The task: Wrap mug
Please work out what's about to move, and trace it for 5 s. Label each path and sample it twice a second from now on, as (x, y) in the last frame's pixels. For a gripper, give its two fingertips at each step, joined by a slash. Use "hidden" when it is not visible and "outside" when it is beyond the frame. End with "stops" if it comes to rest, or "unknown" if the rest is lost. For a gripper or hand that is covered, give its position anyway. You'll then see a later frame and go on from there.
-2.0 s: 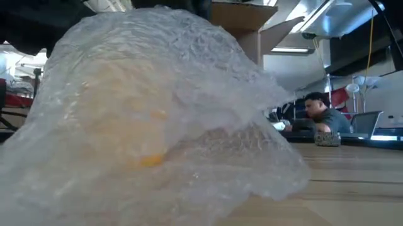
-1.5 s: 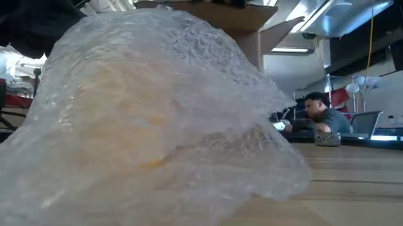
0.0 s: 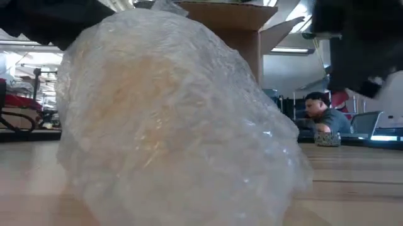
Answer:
yellow mug: (125, 108) (125, 107) (127, 106) (128, 105) (120, 105) (99, 106) (95, 106) (95, 106) (97, 104) (100, 102) (109, 100)
clear bubble wrap: (171, 127) (169, 119) (166, 112) (162, 107) (152, 105) (132, 105) (127, 104) (125, 103) (126, 98) (129, 91) (122, 90)
left gripper: (118, 63)/(125, 59) (115, 67)/(121, 63) (113, 69)/(120, 65) (116, 66)/(123, 62) (112, 60)/(118, 56) (92, 52)/(98, 49) (87, 51)/(94, 49) (86, 51)/(94, 50) (89, 53)/(98, 52) (96, 56)/(105, 55) (104, 56)/(112, 54)
right gripper: (329, 89)/(314, 33) (243, 30)/(261, 16) (178, 12)/(190, 11) (151, 17)/(160, 19) (146, 30)/(154, 32) (132, 42)/(141, 44) (157, 41)/(167, 39) (192, 37)/(203, 30) (196, 38)/(211, 35) (180, 42)/(200, 49) (151, 39)/(167, 43)

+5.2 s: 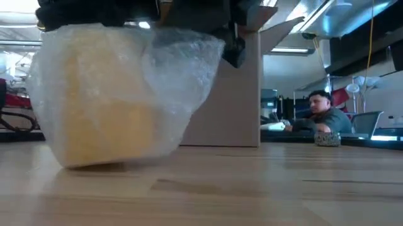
yellow mug: (110, 99) (120, 97) (119, 95) (113, 100) (107, 104) (107, 104) (107, 104) (110, 104) (112, 104) (125, 104) (137, 105)
clear bubble wrap: (120, 92) (132, 84) (129, 80) (122, 86) (123, 92) (122, 93) (121, 95) (122, 95) (123, 95) (129, 98) (135, 101)
left gripper: (105, 55)/(113, 54) (113, 50)/(122, 49) (117, 46)/(125, 44) (119, 48)/(127, 47) (120, 53)/(128, 51) (113, 55)/(121, 54) (107, 58)/(115, 56) (109, 58)/(117, 57) (111, 58)/(119, 57) (119, 62)/(127, 61) (127, 66)/(135, 64)
right gripper: (151, 45)/(165, 49) (135, 33)/(145, 36) (137, 32)/(146, 35) (131, 39)/(140, 43) (146, 47)/(156, 53) (207, 58)/(217, 65) (268, 69)/(278, 77) (237, 64)/(248, 72) (207, 60)/(217, 68) (191, 61)/(201, 67) (176, 62)/(185, 67)

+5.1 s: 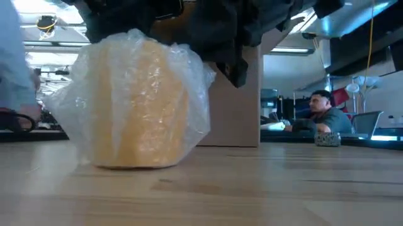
yellow mug: (140, 105) (143, 106) (141, 107) (141, 107) (150, 103) (173, 106) (191, 108) (209, 110) (218, 110) (223, 111) (224, 111)
clear bubble wrap: (136, 102) (135, 101) (132, 101) (132, 100) (150, 96) (154, 99) (167, 102) (194, 106) (204, 107) (209, 107) (211, 107)
left gripper: (129, 67)/(137, 65) (125, 61)/(139, 54) (96, 70)/(120, 60) (88, 72)/(111, 63) (108, 63)/(119, 58) (121, 56)/(128, 54) (141, 57)/(149, 54) (153, 74)/(162, 70) (136, 75)/(156, 67) (115, 77)/(129, 53) (100, 84)/(108, 60)
right gripper: (173, 63)/(181, 67) (170, 61)/(178, 65) (165, 60)/(173, 63) (162, 59)/(170, 63) (181, 63)/(190, 67) (184, 59)/(192, 62) (180, 61)/(189, 63) (173, 65)/(182, 67) (174, 66)/(185, 68) (187, 53)/(209, 58) (214, 60)/(237, 62)

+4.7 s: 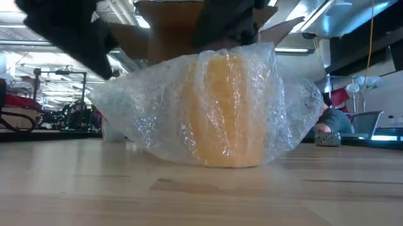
yellow mug: (224, 111) (224, 111) (223, 111) (218, 111) (211, 110) (206, 110) (206, 110) (206, 110) (206, 110) (206, 110) (203, 109)
clear bubble wrap: (211, 107) (212, 107) (210, 108) (202, 108) (194, 107) (186, 105) (186, 105) (186, 105) (186, 105) (186, 105) (175, 104)
left gripper: (108, 79)/(117, 46) (98, 76)/(105, 61) (96, 77)/(102, 72) (91, 83)/(97, 79) (82, 82)/(89, 78) (75, 83)/(86, 75) (77, 79)/(99, 61) (88, 35)/(95, 30) (96, 35)/(100, 31) (103, 49)/(106, 45) (106, 54)/(108, 50)
right gripper: (193, 47)/(220, 53) (214, 62)/(240, 63) (212, 67)/(239, 68) (215, 69)/(236, 69) (222, 67)/(237, 67) (228, 66)/(237, 66) (227, 66)/(236, 66) (223, 68)/(231, 68) (221, 68)/(230, 68) (221, 68)/(230, 68) (212, 67)/(221, 67)

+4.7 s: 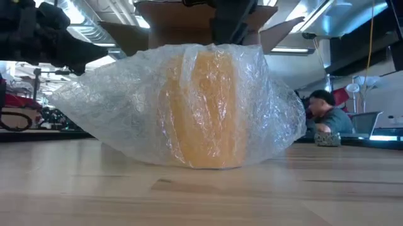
yellow mug: (206, 110) (201, 109) (195, 108) (132, 42) (94, 3) hidden hidden hidden hidden hidden hidden
clear bubble wrap: (186, 105) (167, 102) (147, 99) (139, 47) (133, 16) hidden hidden hidden hidden hidden hidden
right gripper: (220, 68)/(229, 68) (206, 67)/(215, 67) (192, 66)/(201, 66) outside outside outside outside outside outside outside (217, 41)/(227, 41)

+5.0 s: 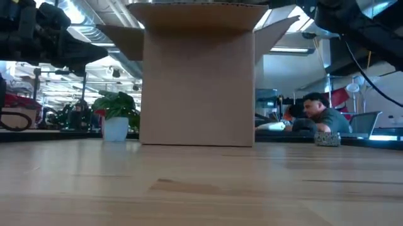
right gripper: (217, 41)/(227, 41) (217, 36)/(232, 36) (217, 31)/(236, 31) outside outside outside outside (275, 19)/(280, 23) (290, 37)/(294, 41) (297, 52)/(300, 55) (293, 55)/(297, 58)

